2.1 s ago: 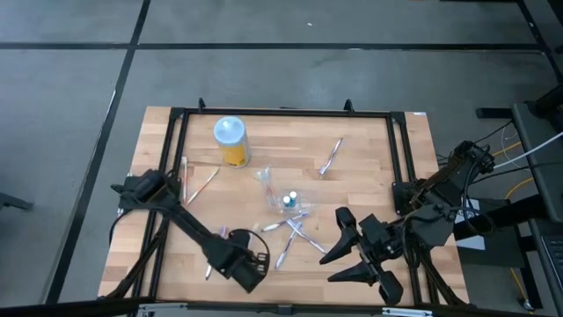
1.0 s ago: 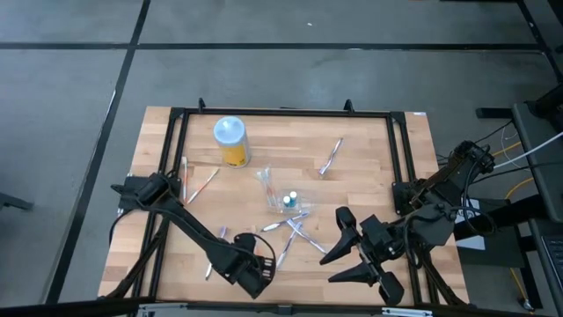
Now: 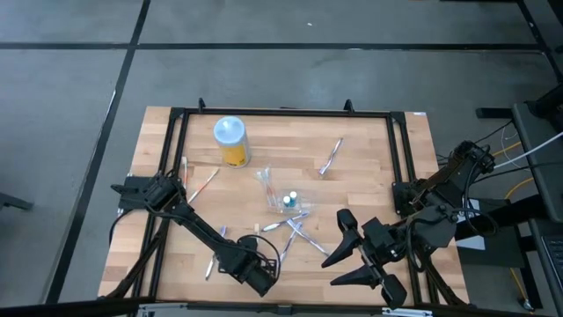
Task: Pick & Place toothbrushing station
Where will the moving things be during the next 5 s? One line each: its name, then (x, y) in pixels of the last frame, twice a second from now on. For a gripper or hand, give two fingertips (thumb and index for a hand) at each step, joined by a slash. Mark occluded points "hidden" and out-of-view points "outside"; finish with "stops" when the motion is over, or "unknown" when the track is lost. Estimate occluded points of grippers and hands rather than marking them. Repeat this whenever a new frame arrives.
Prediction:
orange and white toothbrush: (257, 246) (260, 243) (266, 240) (264, 244) (262, 248) (264, 249) (266, 249) (267, 250) (271, 232) (271, 214) (268, 195)
robot's left gripper: (251, 265)/(252, 266) (257, 266)/(257, 266) (269, 258)/(269, 258) (266, 262)/(266, 263) (264, 267)/(264, 268) (261, 265)/(262, 266) (264, 273)/(265, 274) (267, 272)/(268, 272) (264, 269)/(266, 273) (244, 277)/(247, 285) (234, 277)/(235, 283)
robot's right gripper: (331, 284)/(322, 267) (328, 281)/(320, 265) (288, 276)/(283, 263) (266, 247)/(266, 237) (262, 247)/(262, 239) (266, 257)/(266, 249) (265, 248)/(266, 240) (264, 245)/(265, 241) (263, 241)/(263, 240) (261, 213)/(261, 212) (251, 184)/(251, 183)

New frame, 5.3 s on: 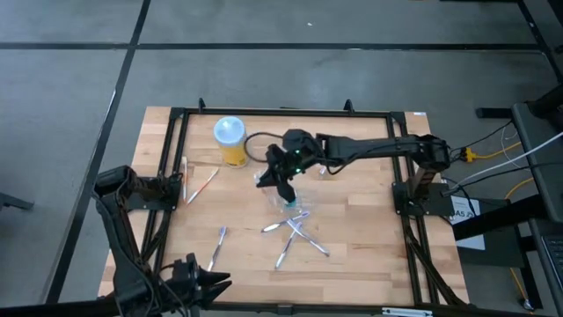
orange and white toothbrush: (267, 183) (270, 189) (274, 195) (276, 200) stops
robot's left gripper: (230, 276)/(232, 282) (234, 273)/(235, 279) (241, 270)/(243, 276) (253, 251)/(255, 257) (217, 236)/(222, 238) (200, 216)/(205, 216) (205, 195)/(210, 196) (206, 179)/(211, 179) (204, 185)/(209, 185) (212, 193)/(213, 193) (212, 180)/(212, 180)
robot's right gripper: (257, 185)/(257, 184) (268, 181)/(268, 180) (273, 189)/(274, 185) (284, 188)/(283, 181) (317, 224)/(317, 215) (317, 230)/(315, 221) (323, 236)/(321, 227) (329, 238)/(327, 229) (337, 239)/(335, 230) stops

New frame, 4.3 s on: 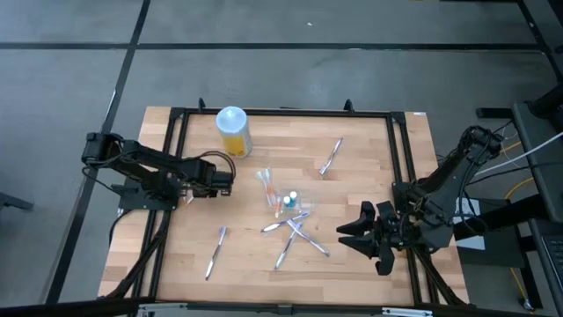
orange and white toothbrush: (203, 186) (203, 186) (202, 187) (201, 188) (201, 188) (212, 203) (223, 218) (227, 224) stops
robot's left gripper: (207, 194)/(210, 194) (215, 186)/(215, 186) (209, 167)/(209, 167) (198, 171)/(198, 171) (196, 183)/(196, 183) (206, 198)/(206, 198) (210, 183)/(210, 183) (196, 170)/(196, 170) (190, 166)/(190, 166) (194, 159)/(194, 159) (197, 151)/(197, 151)
robot's right gripper: (339, 239)/(337, 230) (339, 239)/(337, 230) (343, 245)/(340, 236) (346, 244)/(344, 235) (346, 245)/(344, 236) (346, 245)/(344, 236) (346, 245)/(344, 236) (346, 245)/(344, 236) (346, 245)/(344, 237) stops

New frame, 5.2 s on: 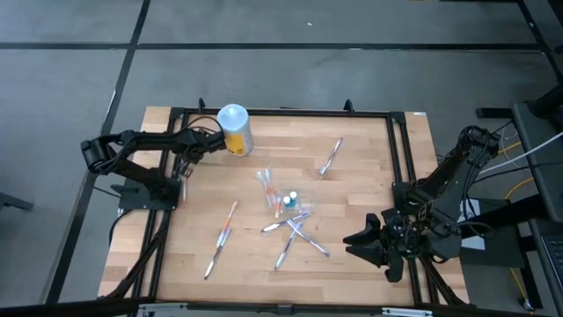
orange and white toothbrush: (185, 179) (185, 179) (185, 179) (186, 178) (193, 179) (213, 192) (238, 202) hidden hidden hidden hidden
robot's left gripper: (194, 153)/(194, 153) (185, 158)/(185, 158) (181, 161)/(181, 160) (184, 170)/(184, 170) (190, 177)/(190, 177) (233, 189)/(233, 188) (249, 198)/(249, 198) (252, 212)/(252, 213) (242, 214)/(241, 219) (244, 201)/(240, 209) (248, 200)/(246, 206)
robot's right gripper: (346, 249)/(343, 241) (346, 247)/(343, 239) (345, 248)/(343, 241) (348, 252)/(345, 244) (348, 253)/(345, 244) (348, 252)/(345, 243) (349, 247)/(346, 238) (349, 246)/(346, 237) (348, 250)/(345, 241) (359, 252)/(355, 243) (360, 252)/(357, 242)

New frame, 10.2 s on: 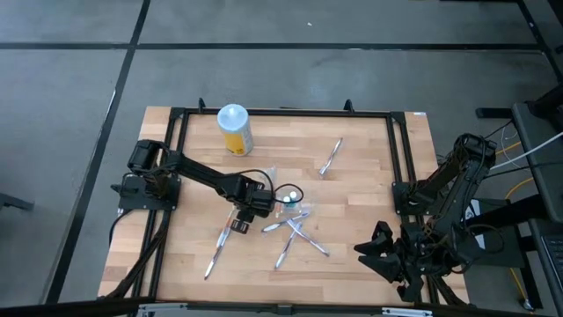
orange and white toothbrush: (227, 224) (224, 226) (222, 228) (222, 228) (221, 228) (221, 229) (221, 229) (219, 229) stops
passerby's hand: outside outside outside (55, 160)/(63, 167) (88, 112)/(94, 121) (146, 44)/(148, 54) (219, 23)/(217, 32) (285, 10)/(281, 17) (334, 9)/(329, 16) (370, 10)/(364, 18) (400, 8)/(393, 15)
robot's left gripper: (255, 210)/(252, 217) (253, 213)/(253, 214) (251, 215)/(251, 215) (246, 207)/(245, 211) (241, 207)/(237, 214) (243, 208)/(239, 214) (245, 210)/(242, 215) (244, 211)/(241, 217) (243, 212)/(241, 216) (242, 206)/(240, 210) (241, 207)/(241, 208)
robot's right gripper: (359, 258)/(355, 248) (359, 258)/(355, 248) (359, 259)/(355, 249) (359, 261)/(354, 251) (359, 262)/(354, 252) (359, 262)/(354, 252) (359, 262)/(354, 252) (354, 270)/(350, 260) stops

